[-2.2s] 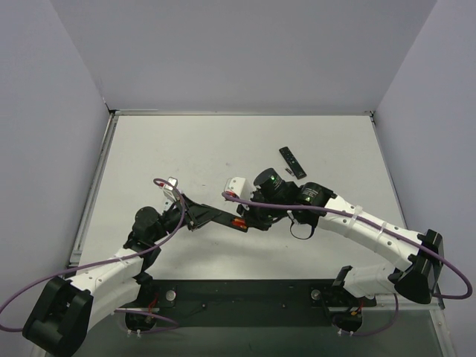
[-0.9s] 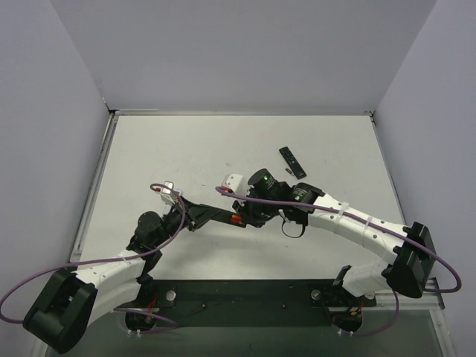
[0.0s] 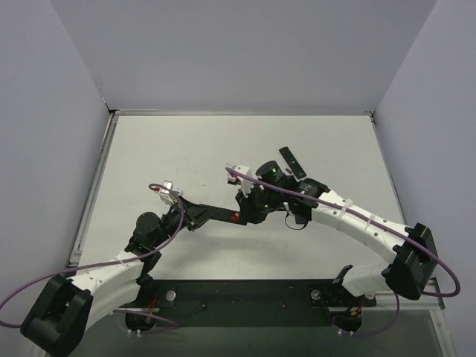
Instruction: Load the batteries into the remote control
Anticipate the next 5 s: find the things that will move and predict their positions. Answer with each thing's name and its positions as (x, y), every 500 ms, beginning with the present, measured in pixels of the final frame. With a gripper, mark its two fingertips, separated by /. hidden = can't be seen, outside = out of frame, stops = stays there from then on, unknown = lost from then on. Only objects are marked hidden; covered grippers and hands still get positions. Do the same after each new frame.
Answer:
black remote with battery compartment: (222, 215) (218, 219) (215, 223) (217, 218) (216, 214) (216, 214) (214, 209) (213, 206) (212, 209) (211, 213) (211, 213)
red battery: (236, 218) (232, 225) (229, 230) (230, 225) hidden hidden hidden hidden (222, 220) stops
red battery: hidden hidden hidden hidden hidden hidden (276, 199) (280, 197) (286, 195) (291, 192) (292, 190)
robot's left gripper: (218, 209)/(218, 208) (212, 214)/(213, 213) (210, 219)/(211, 217) (212, 212)/(214, 211) (214, 208)/(215, 207) (213, 209)/(215, 207) (210, 203)/(217, 199) (216, 199)/(217, 198) (211, 202)/(213, 201) stops
robot's right gripper: (240, 218)/(240, 217) (255, 217)/(255, 216) (250, 225)/(256, 220) (238, 223)/(252, 204) (230, 235)/(240, 213) (227, 228)/(231, 221) (222, 228)/(227, 222) (221, 226)/(227, 220) (265, 193)/(280, 187) (285, 192)/(297, 189) (286, 191)/(292, 189)

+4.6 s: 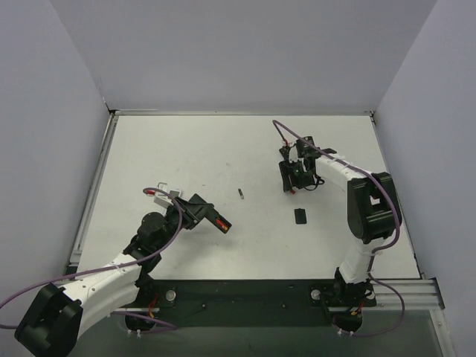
red battery: (292, 191) (292, 190) (291, 190) hidden hidden (255, 206) (234, 219) (229, 222) stops
robot's right gripper: (285, 191)/(295, 188) (286, 192)/(292, 190) (289, 192)/(292, 191) (290, 193)/(293, 192) (291, 197)/(291, 197) (258, 214)/(259, 213) (239, 225)/(239, 225) (236, 227)/(236, 226) stops

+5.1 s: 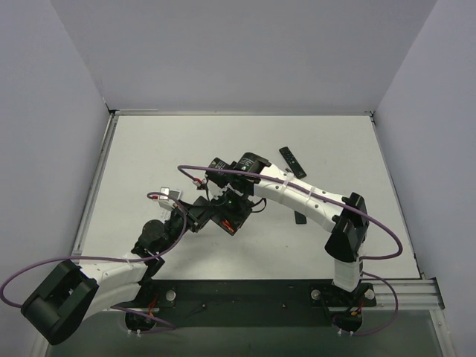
black remote with battery compartment: (215, 216) (216, 216) (219, 217) (223, 219) (226, 221) (226, 222) (226, 223) (226, 223) (225, 223) (222, 224) (218, 223)
red battery: (226, 225) (227, 226) (229, 229) (231, 232) (233, 236) (233, 237) (233, 237) (233, 238) (231, 238) (230, 238) (227, 236)
red battery: (228, 224) (229, 225) (232, 228) (234, 231) (236, 234) (236, 235) (236, 236) (236, 237) (234, 237) (232, 237) (229, 234)
robot's left gripper: (218, 207)/(218, 206) (218, 207)/(218, 206) (219, 209)/(219, 207) (225, 209)/(225, 208) (230, 212)/(230, 211) (230, 214)/(231, 213) (231, 214)/(231, 213) (231, 215)/(231, 213) (229, 215)/(230, 213) (225, 214)/(226, 213) (224, 214)/(225, 213)
robot's right gripper: (235, 230)/(236, 229) (233, 230)/(237, 226) (231, 227)/(236, 218) (248, 240)/(248, 228) (241, 239)/(239, 228) (239, 242)/(237, 234) (238, 245)/(236, 237) (238, 244)/(236, 238) (237, 242)/(236, 240) (234, 242)/(234, 242) (222, 230)/(222, 230)

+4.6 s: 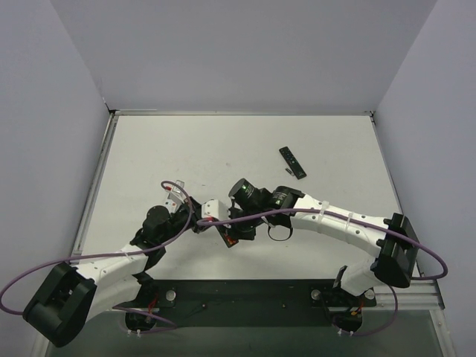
black remote with battery compartment: (222, 225) (217, 222) (211, 220) (209, 218) (208, 218) (209, 219) (210, 220) (208, 221) (178, 217) (149, 214) (146, 220)
red battery: (230, 239) (226, 235) (221, 232) (219, 230) (219, 230) (219, 230) (220, 232) (218, 233) (190, 228) (164, 223) (161, 228)
red battery: (232, 237) (228, 234) (224, 230) (221, 228) (221, 228) (221, 228) (222, 230) (220, 231) (192, 225) (165, 220) (163, 225)
black battery cover: hidden hidden (300, 216) (300, 216) (300, 216) (292, 219) hidden hidden hidden (181, 209) hidden
robot's left gripper: (225, 215)/(226, 213) (223, 214)/(224, 212) (212, 212)/(213, 211) (209, 210)/(210, 208) (209, 209)/(210, 208) (209, 210)/(210, 209) (211, 214)/(213, 213) (211, 213)/(212, 212) (188, 205)/(190, 204) (144, 206)/(147, 205) (138, 215)/(141, 214)
robot's right gripper: (230, 240)/(230, 240) (223, 229)/(223, 229) (275, 210)/(291, 203) (294, 217)/(310, 217) (294, 221)/(306, 221) (293, 222)/(299, 222) (252, 214)/(257, 211) (237, 219)/(239, 217) (228, 210)/(233, 204) (198, 221)/(202, 212) (177, 215)/(181, 206)

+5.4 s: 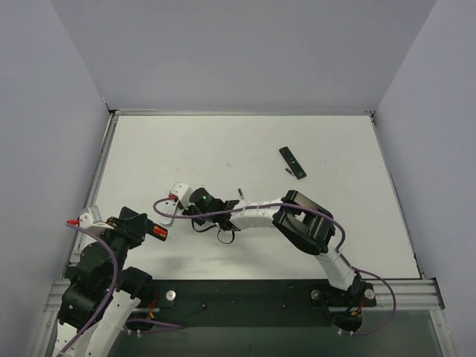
black remote with battery compartment: (144, 224) (151, 223) (157, 222) (162, 223) (167, 223) (171, 223) (174, 223) (176, 222) (178, 222) (184, 223) (192, 225)
red battery: (159, 233) (166, 233) (171, 233) (175, 233) (180, 234) (184, 236) (186, 235) (188, 234) (190, 234) (194, 235) (201, 238)
red battery: (161, 230) (168, 230) (173, 230) (177, 230) (181, 231) (186, 233) (188, 232) (190, 232) (192, 232) (196, 233) (204, 236)
black battery cover: hidden (222, 202) hidden hidden hidden (235, 207) (248, 208) (261, 210) stops
robot's left gripper: (141, 216)/(144, 214) (149, 215)/(152, 213) (156, 214)/(159, 213) (157, 214)/(160, 213) (159, 215)/(162, 214) (170, 216)/(173, 215) (172, 215)/(175, 214) (174, 214)/(177, 213) (177, 214)/(180, 213) (183, 216)/(186, 215) (194, 218)/(197, 217)
robot's right gripper: (189, 212)/(189, 212) (217, 204)/(217, 204) (223, 208)/(229, 203) (215, 210)/(218, 206) (216, 206)/(216, 206) (224, 198)/(224, 198) (243, 202)/(243, 202) (260, 206)/(261, 207) (259, 191)/(269, 193) (264, 204)/(275, 201) (266, 206)/(270, 203)

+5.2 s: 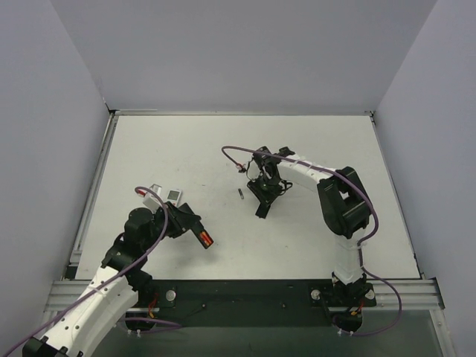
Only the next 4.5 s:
black remote with battery compartment: (196, 225) (202, 225) (209, 220) (211, 214) (211, 212) (212, 213) (211, 213) (209, 211) stops
red battery: (205, 239) (210, 238) (217, 233) hidden hidden hidden (220, 219) hidden hidden hidden
red battery: (207, 237) (213, 236) (219, 231) hidden hidden hidden (221, 216) hidden hidden hidden
black battery cover: (263, 210) (261, 209) hidden hidden hidden hidden (226, 216) (221, 216) stops
robot's left gripper: (197, 218)/(199, 217) (203, 220)/(205, 218) (210, 213)/(211, 211) (211, 208)/(211, 204) (211, 208)/(211, 205) (211, 208)/(211, 205) (210, 208)/(210, 204) (208, 206)/(207, 202) stops
robot's right gripper: (264, 207)/(267, 205) (265, 203)/(265, 203) (242, 190)/(242, 190) (227, 195)/(227, 195) (225, 197)/(225, 197) (224, 201)/(224, 201) (225, 209)/(225, 209) (224, 220)/(224, 220) (224, 223)/(224, 223) (225, 225)/(225, 220)

